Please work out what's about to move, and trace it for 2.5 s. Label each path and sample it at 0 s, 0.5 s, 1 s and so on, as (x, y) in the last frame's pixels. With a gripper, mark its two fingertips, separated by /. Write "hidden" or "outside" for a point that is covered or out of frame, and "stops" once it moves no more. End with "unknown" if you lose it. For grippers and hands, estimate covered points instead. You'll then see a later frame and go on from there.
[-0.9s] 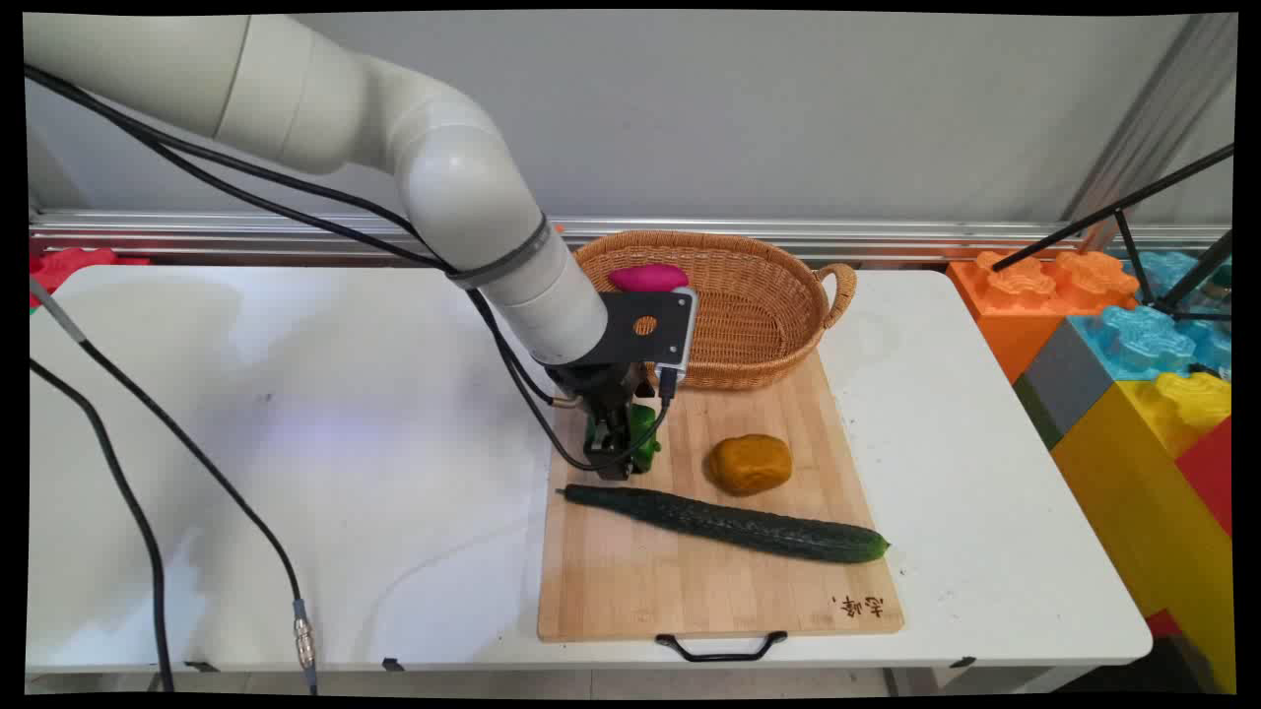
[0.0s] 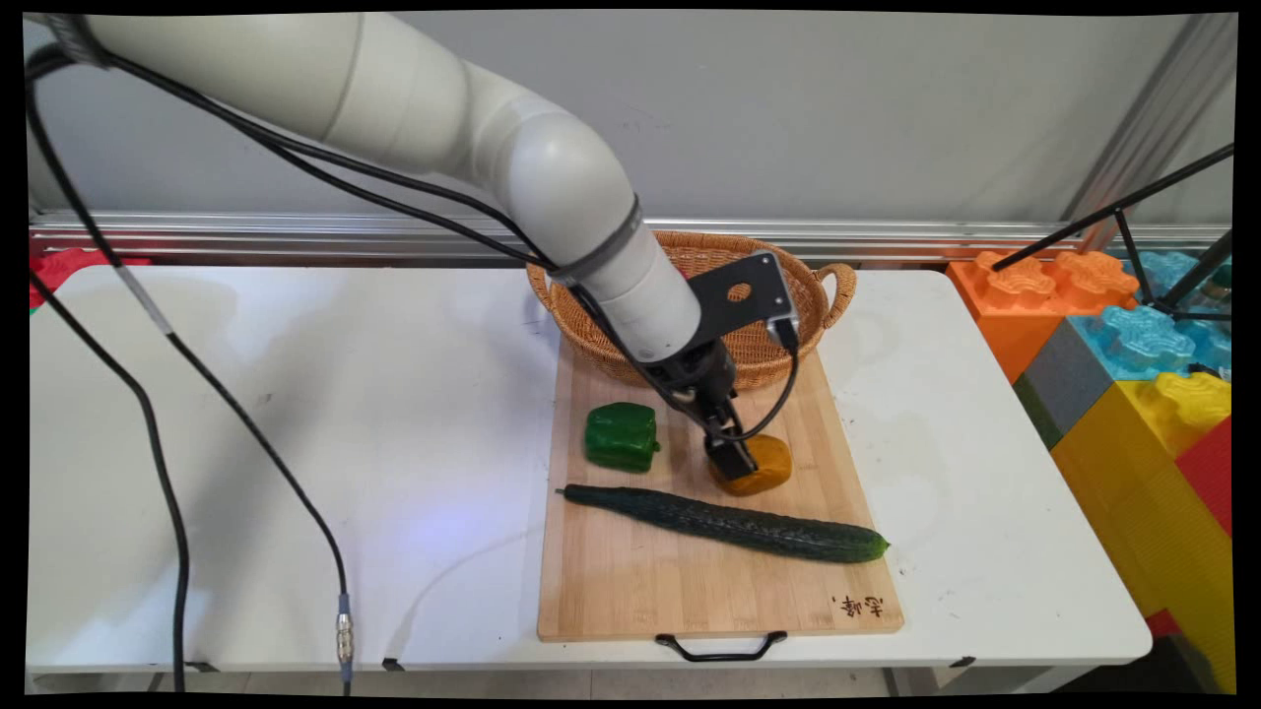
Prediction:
yellow-brown potato: (751, 463) (756, 451) (761, 439) (771, 394) (776, 304) (739, 270)
robot gripper: (745, 479)/(741, 433) (756, 470)/(750, 426) (767, 461)/(760, 418) (782, 418)/(773, 377) (788, 326)/(779, 289) (749, 292)/(743, 258)

